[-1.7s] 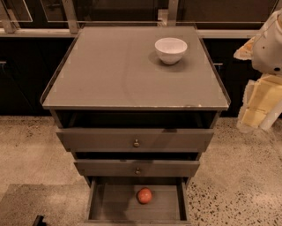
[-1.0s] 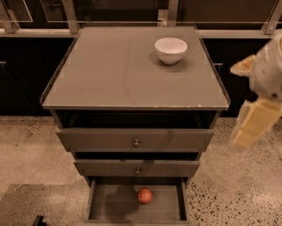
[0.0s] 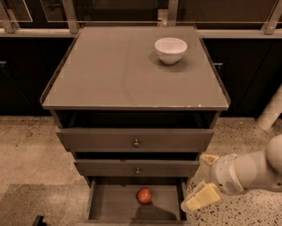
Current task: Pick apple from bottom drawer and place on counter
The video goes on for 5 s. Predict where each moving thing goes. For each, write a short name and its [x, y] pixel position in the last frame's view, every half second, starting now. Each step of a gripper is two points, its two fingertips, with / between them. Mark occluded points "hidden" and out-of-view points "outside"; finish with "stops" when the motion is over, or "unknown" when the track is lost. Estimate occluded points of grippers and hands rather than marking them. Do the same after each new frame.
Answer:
robot gripper: [201, 156]/[183, 207] [200, 162]/[180, 213] [197, 172]/[177, 219] [195, 185]/[173, 224] [194, 189]/[172, 224] [191, 199]/[169, 224] [184, 207]/[166, 224] [179, 213]/[164, 224] [171, 215]/[156, 224] [159, 212]/[147, 224] [154, 208]/[144, 224]

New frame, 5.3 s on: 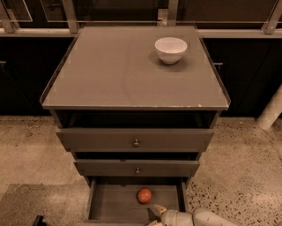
robot gripper: [154, 205]/[143, 224] [152, 200]/[140, 224] [152, 195]/[139, 224] [155, 185]/[140, 217] [155, 181]/[140, 213] [152, 180]/[136, 211] [149, 176]/[132, 207] [148, 175]/[130, 204] [150, 175]/[132, 203] [152, 177]/[134, 205] [152, 178]/[136, 208]

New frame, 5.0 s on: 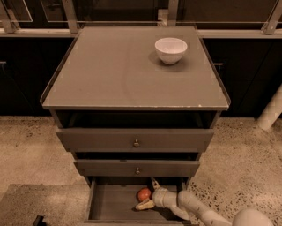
red apple: [145, 196] [145, 196] [145, 195] [145, 194] [146, 193] [154, 199] [163, 201] [165, 201] [167, 198] [173, 193] [176, 194]
robot gripper: [152, 178]/[136, 208] [149, 181]/[134, 207] [146, 183]/[135, 202] [144, 185]/[136, 199] [145, 184]/[137, 197] [154, 189]/[146, 202] [161, 190]/[155, 206] [162, 189]/[156, 205] [162, 186]/[158, 205] [169, 179]/[161, 201] [171, 177]/[163, 203]

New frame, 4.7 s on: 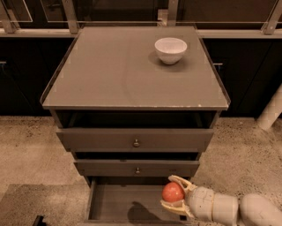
red apple: [173, 193] [177, 194] [181, 186] [186, 168] [189, 137] [187, 120] [188, 111] [190, 102] [188, 88] [186, 77] [186, 76]
robot gripper: [169, 177]/[161, 202] [172, 177]/[163, 204] [175, 169]/[167, 197] [178, 150]/[171, 180] [179, 118]/[174, 152] [177, 100]/[172, 136] [178, 91]/[174, 126] [181, 83]/[175, 117] [179, 70]/[174, 101] [178, 60]/[174, 88] [177, 60]/[174, 87]

